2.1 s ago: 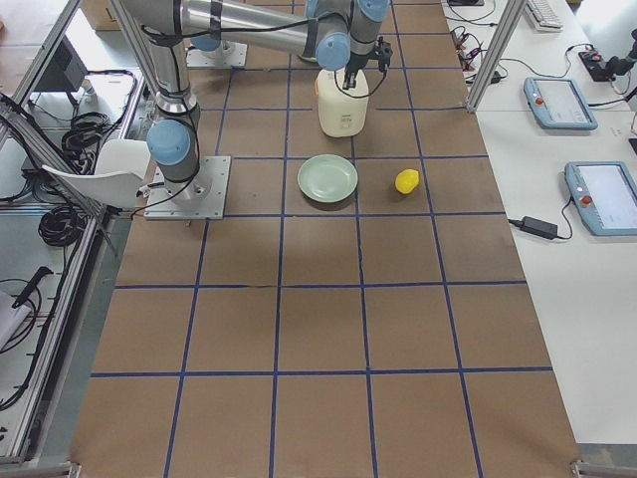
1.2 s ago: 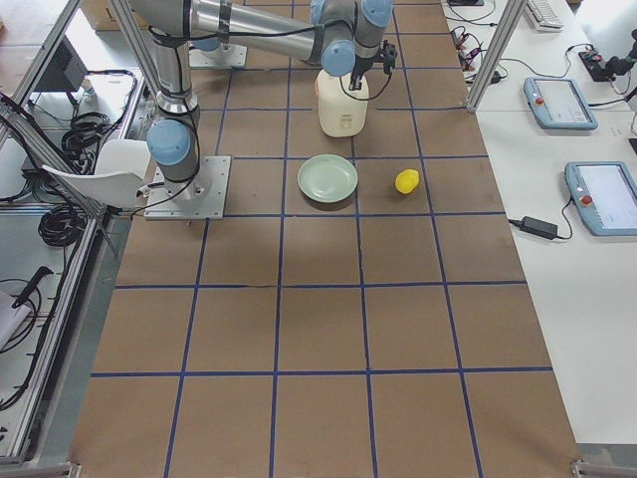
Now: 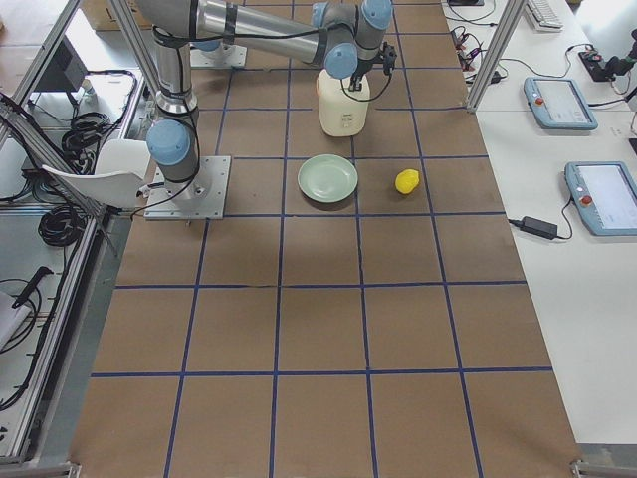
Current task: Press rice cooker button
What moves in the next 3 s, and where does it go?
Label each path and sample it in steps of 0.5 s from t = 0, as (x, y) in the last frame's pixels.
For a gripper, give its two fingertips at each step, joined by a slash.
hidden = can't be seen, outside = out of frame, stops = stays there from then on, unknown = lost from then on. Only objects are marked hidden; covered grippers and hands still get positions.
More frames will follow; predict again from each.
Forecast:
cream rice cooker: (342, 102) (342, 99) (342, 96) (342, 92) (342, 87) stops
robot gripper: (352, 91)/(354, 90) (355, 86)/(357, 84) (357, 81)/(359, 79) (358, 78)/(359, 76) (350, 84)/(351, 82) stops

